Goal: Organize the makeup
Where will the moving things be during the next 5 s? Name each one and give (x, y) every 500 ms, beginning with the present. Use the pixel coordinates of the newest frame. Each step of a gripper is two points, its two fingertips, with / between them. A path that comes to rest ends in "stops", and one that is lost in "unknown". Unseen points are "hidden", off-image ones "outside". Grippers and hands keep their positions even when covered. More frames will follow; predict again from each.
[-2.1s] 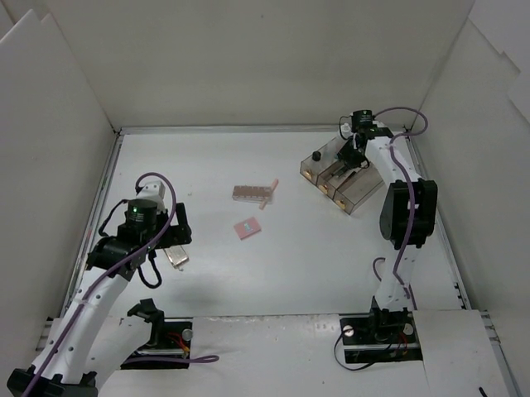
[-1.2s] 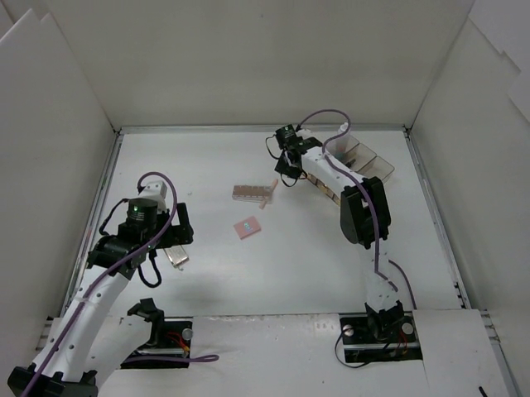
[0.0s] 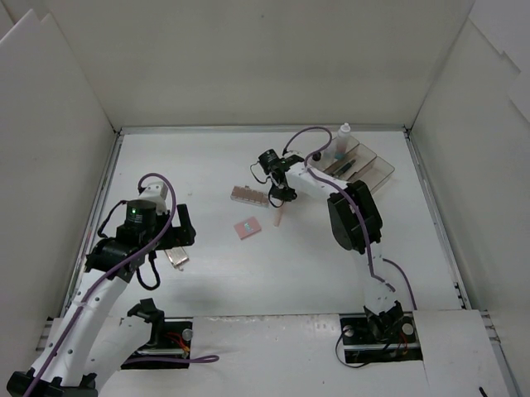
slim pink makeup tube: (280, 210) (326, 174) (342, 170) (344, 172) (344, 174) hidden hidden hidden hidden (344, 174) (344, 174)
gold-edged eyeshadow palette: (172, 249) (172, 249) (172, 249) (172, 249) (172, 249) (173, 248) (180, 240) (211, 210) (246, 200) (254, 200) (259, 202)
robot's left gripper: (165, 234)/(195, 231) (165, 234)/(195, 231) (164, 234)/(193, 231) (161, 235)/(192, 231) (154, 261)/(182, 247) (165, 268)/(190, 254) (178, 256)/(190, 249) (210, 219)/(222, 217) (241, 214)/(252, 216) (249, 214)/(259, 217) (251, 216)/(262, 220)
robot's right gripper: (283, 199)/(284, 199) (327, 161)/(329, 161) (351, 157)/(352, 158) (350, 151)/(359, 158) (330, 165)/(343, 169) (325, 183)/(338, 186) (326, 190)/(339, 193) (298, 200)/(310, 201) (268, 195)/(279, 194) (255, 199)/(265, 198) (253, 202)/(256, 202)

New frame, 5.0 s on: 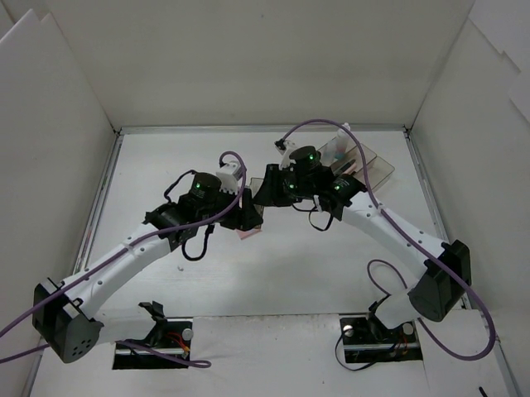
gold-edged eyeshadow palette: (257, 203) (291, 194) (358, 189) (373, 180) (364, 182) (360, 188) stops
long rosy-brown eyeshadow palette: hidden (250, 196) (250, 196) (250, 196) (250, 196) (250, 196) (250, 196) (250, 196) (250, 196) (262, 193) (318, 178)
robot's left gripper: (251, 216)/(262, 219) (237, 212)/(262, 218) (214, 223)/(241, 226) (207, 231)/(234, 232) (201, 237)/(228, 237) (202, 239)/(229, 238) (195, 240)/(223, 238) (180, 248)/(209, 245) (175, 254)/(204, 250) (175, 255)/(204, 251) (180, 248)/(209, 245)
robot's right gripper: (253, 202)/(257, 202) (280, 194)/(282, 195) (367, 183)/(368, 184) (377, 174)/(378, 175) (367, 176)/(369, 179) (370, 163)/(379, 171) (292, 162)/(310, 159) (257, 190)/(272, 178) (247, 202)/(260, 188) (247, 201)/(254, 192) (288, 168)/(300, 164)

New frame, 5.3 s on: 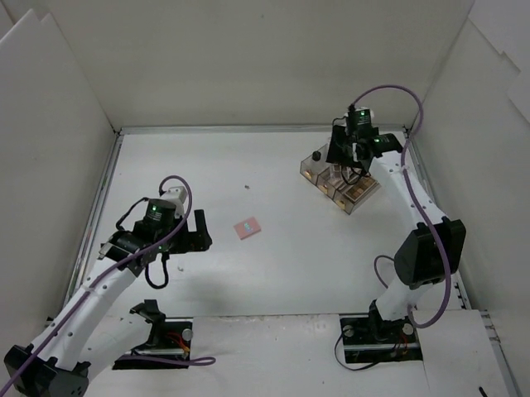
long rosy-brown eyeshadow palette: (347, 170) (365, 178) (367, 182) (364, 184) stops
pink rectangular compact: (247, 227) (247, 227) (247, 227) (247, 227) (247, 227) (247, 227) (247, 227) (247, 227) (253, 225) (283, 211) (339, 185)
robot's left gripper: (182, 242)/(211, 240) (176, 238)/(205, 236) (165, 235)/(195, 234) stops
robot's right gripper: (329, 160)/(343, 162) (362, 169)/(373, 178) (366, 173)/(374, 183) (363, 168)/(373, 182) (343, 165)/(359, 177) (269, 197)/(290, 189) (238, 228)/(260, 216) (236, 231)/(259, 220) (238, 233)/(254, 225) (276, 212)/(293, 203) (342, 181)/(360, 172)

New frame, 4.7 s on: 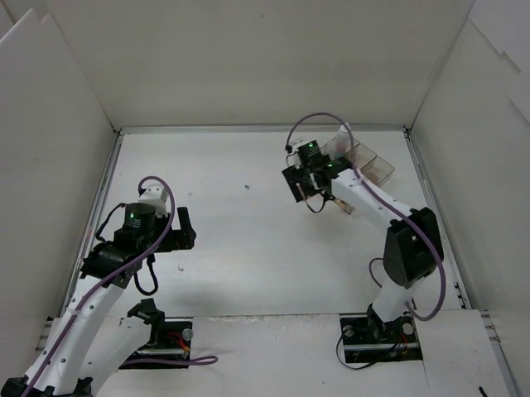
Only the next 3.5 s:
pink rectangular compact: (310, 189) (352, 183) (359, 180) (360, 185) stops
robot's left gripper: (165, 235)/(195, 233) (165, 235)/(195, 233) (164, 235)/(194, 233) (164, 235)/(194, 233) (162, 234)/(193, 233) (156, 234)/(187, 232) (137, 235)/(170, 230) (136, 235)/(169, 230)
robot's right gripper: (298, 196)/(315, 186) (350, 183)/(367, 174) (352, 184)/(369, 175) (350, 183)/(371, 173) (360, 163)/(393, 159) (380, 204)/(415, 209) (386, 226)/(422, 232) (397, 232)/(433, 241)

